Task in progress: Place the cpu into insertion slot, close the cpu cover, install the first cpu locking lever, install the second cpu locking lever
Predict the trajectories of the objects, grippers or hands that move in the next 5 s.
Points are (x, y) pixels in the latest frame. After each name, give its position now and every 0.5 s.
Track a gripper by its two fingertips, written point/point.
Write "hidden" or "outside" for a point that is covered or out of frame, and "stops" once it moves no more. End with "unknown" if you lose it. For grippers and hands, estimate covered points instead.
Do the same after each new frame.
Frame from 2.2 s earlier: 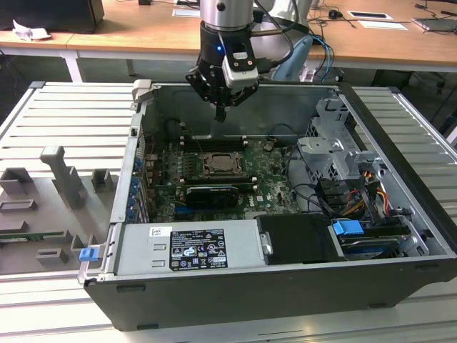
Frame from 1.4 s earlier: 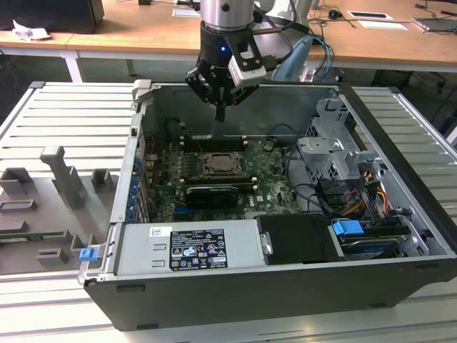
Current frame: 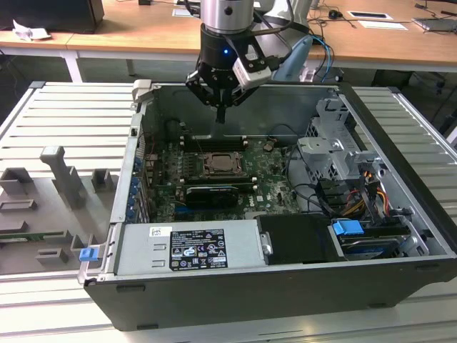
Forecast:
gripper: (220, 125)/(220, 125) (220, 125)/(220, 125) (220, 125)/(219, 125) (219, 126)/(219, 126) (214, 128)/(214, 128) (213, 132)/(213, 132) (212, 134)/(212, 134) (212, 138)/(211, 138) (211, 140)/(211, 140) stops

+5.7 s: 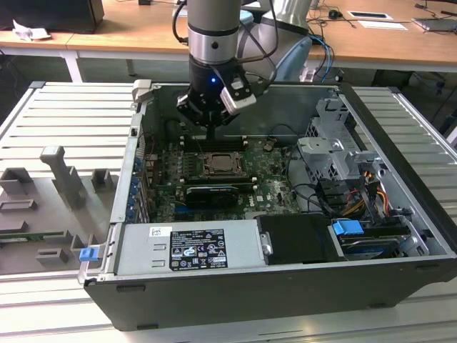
gripper: (210, 143)/(209, 143) (201, 145)/(201, 145) (197, 145)/(197, 145) (193, 145)/(192, 145) (187, 143)/(186, 143) (185, 140)/(185, 140) (186, 140)/(186, 140) (187, 141)/(187, 141) (190, 141)/(189, 141) (192, 141)/(191, 141) (194, 141)/(193, 141)

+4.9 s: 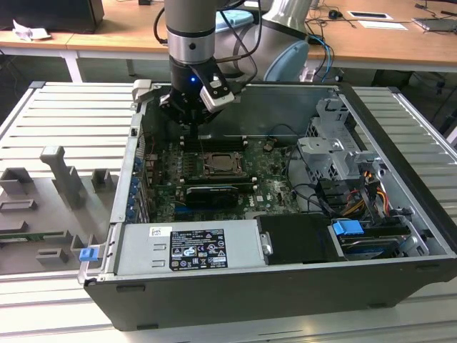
metal cpu locking lever: (201, 144) (202, 144) (203, 144) (204, 144) (204, 144) (211, 145) (218, 147) stops
gripper: (193, 141)/(193, 141) (195, 141)/(195, 141) (197, 141)/(197, 141) (198, 141)/(198, 141) (200, 141)/(199, 141) (201, 141)/(201, 141) stops

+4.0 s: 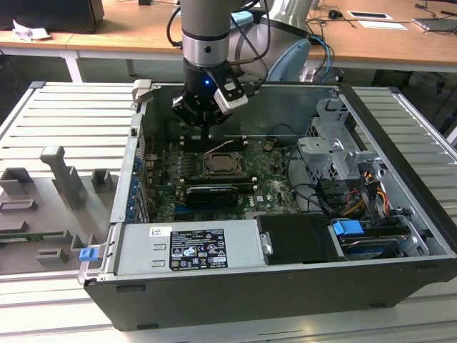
gripper: (204, 142)/(204, 142) (204, 142)/(204, 142) (204, 143)/(204, 143) (205, 141)/(204, 141) (206, 143)/(205, 143) (206, 144)/(206, 144) (206, 144)/(206, 144) (206, 145)/(206, 145) (207, 145)/(207, 145) (210, 145)/(210, 145) (213, 145)/(213, 145)

